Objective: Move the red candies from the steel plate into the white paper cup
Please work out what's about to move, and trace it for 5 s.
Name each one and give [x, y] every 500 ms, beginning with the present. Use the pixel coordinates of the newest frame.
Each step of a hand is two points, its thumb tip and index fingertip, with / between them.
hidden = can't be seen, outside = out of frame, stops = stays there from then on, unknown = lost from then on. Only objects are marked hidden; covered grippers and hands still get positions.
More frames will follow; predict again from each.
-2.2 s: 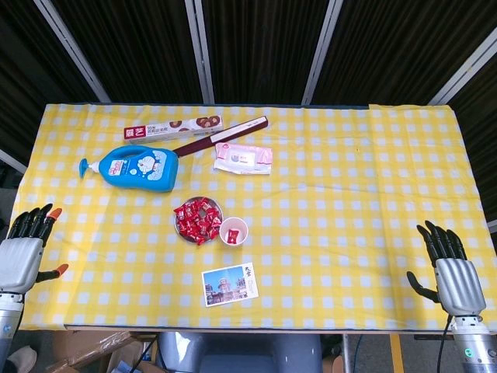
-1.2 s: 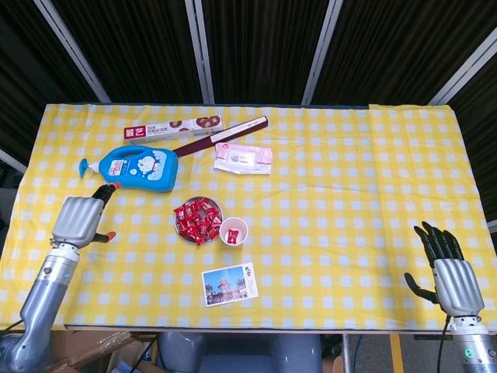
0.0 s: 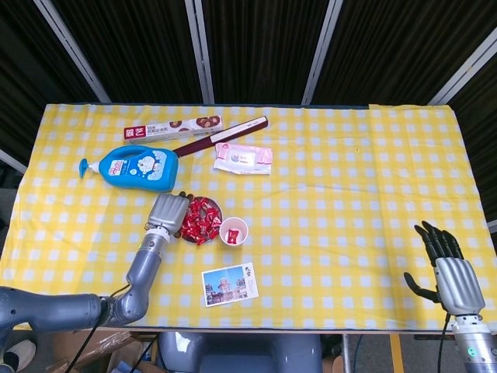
red candy: [192, 227] [194, 225] [195, 223] [193, 218] [189, 211] [221, 222] [236, 231] stops
left hand: [181, 233]/[192, 199] [189, 232]/[194, 208] [191, 225]/[195, 214] [190, 220]/[195, 208] [185, 213]/[191, 202] [215, 224]/[221, 214] [224, 233]/[234, 215] [207, 228]/[219, 202] [187, 229]/[198, 200] [178, 236]/[186, 214] [184, 232]/[189, 219]

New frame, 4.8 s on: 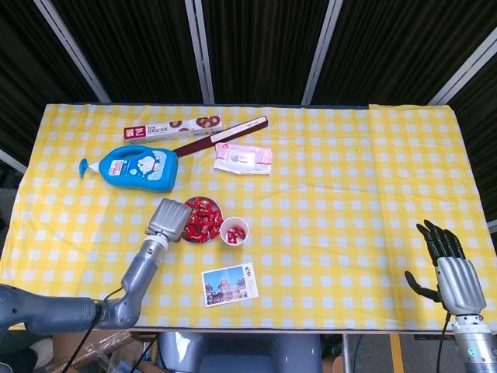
red candy: [189, 228] [191, 223] [208, 219] [230, 224] [232, 232] stops
red candy: [200, 236] [200, 236] [200, 236] hidden [200, 236] [200, 236] [201, 235] [202, 226] [201, 217] [212, 215] [235, 228]
left hand: [182, 235]/[189, 217] [187, 227]/[192, 217] [203, 224]/[209, 214] [221, 225]/[228, 212] [213, 224]/[223, 201] [193, 226]/[205, 198] [192, 234]/[201, 212] [198, 229]/[204, 217] [197, 219]/[203, 209] [208, 217]/[215, 207] [231, 232]/[238, 220]

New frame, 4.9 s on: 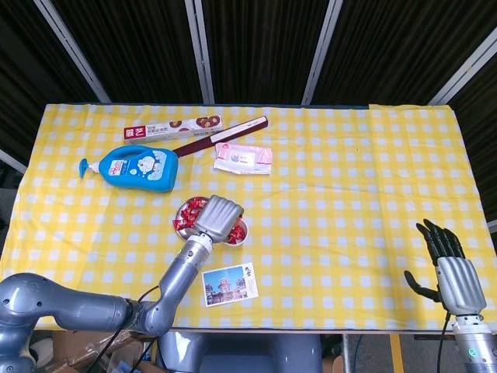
red candy: hidden hidden hidden [207, 232] [207, 232] [209, 230] [218, 223] [234, 228] [238, 233] stops
left hand: [231, 231]/[238, 221] [230, 237]/[241, 216] [208, 235]/[219, 211] [196, 235]/[206, 211] [200, 237]/[209, 219] [205, 233]/[211, 222] [214, 227]/[220, 216] [229, 232]/[238, 218] [224, 228]/[236, 205] [194, 223]/[206, 196] [179, 230]/[189, 204]

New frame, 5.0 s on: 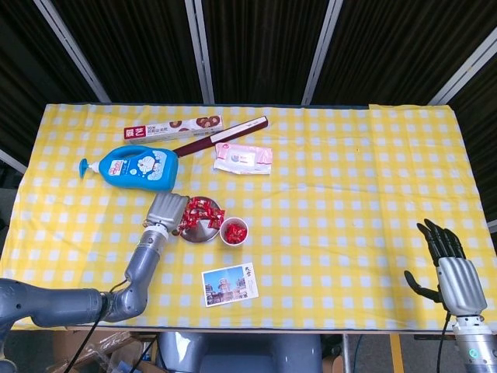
red candy: [191, 220] [195, 221] [197, 219] [219, 220] [236, 228] [235, 233] stops
red candy: [204, 214] [204, 214] [205, 216] hidden hidden hidden [205, 217] [205, 217] [204, 217] [202, 215] [219, 216]
left hand: [179, 230]/[189, 204] [189, 228]/[196, 210] [192, 223]/[199, 210] [215, 224]/[221, 212] [231, 234]/[239, 218] [231, 232]/[242, 206] [198, 221]/[207, 195] [193, 224]/[201, 201] [196, 223]/[202, 209] [197, 220]/[202, 209] [213, 221]/[218, 211]

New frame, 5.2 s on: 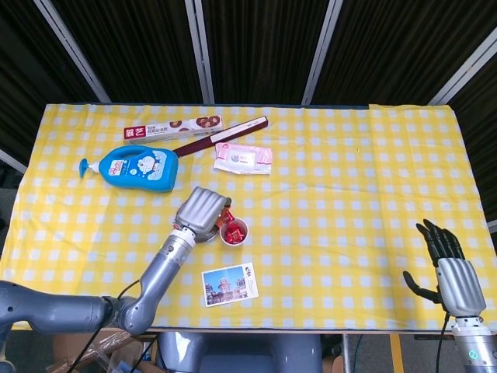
red candy: [228, 217] [237, 226] stops
red candy: hidden hidden hidden [218, 214] [218, 214] [220, 216] [215, 218] [217, 215] [237, 219] [242, 230] [243, 231]
left hand: [221, 222]/[226, 211] [228, 231]/[238, 213] [215, 226]/[226, 200] [198, 223]/[207, 196] [202, 234]/[210, 208] [208, 230]/[216, 212] [209, 226]/[215, 214] [213, 224]/[218, 211] [233, 226]/[240, 212] [238, 237]/[245, 222] [236, 239]/[245, 216]

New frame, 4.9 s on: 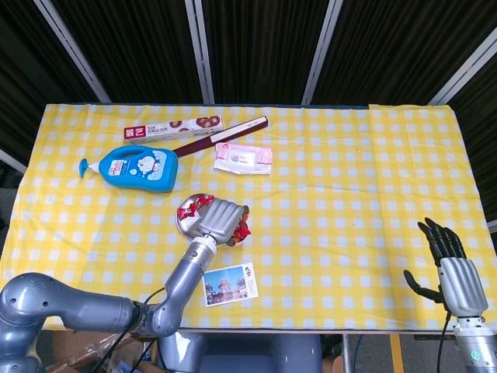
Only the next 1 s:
left hand: [236, 239]/[245, 217] [235, 239]/[245, 212] [195, 223]/[201, 187]

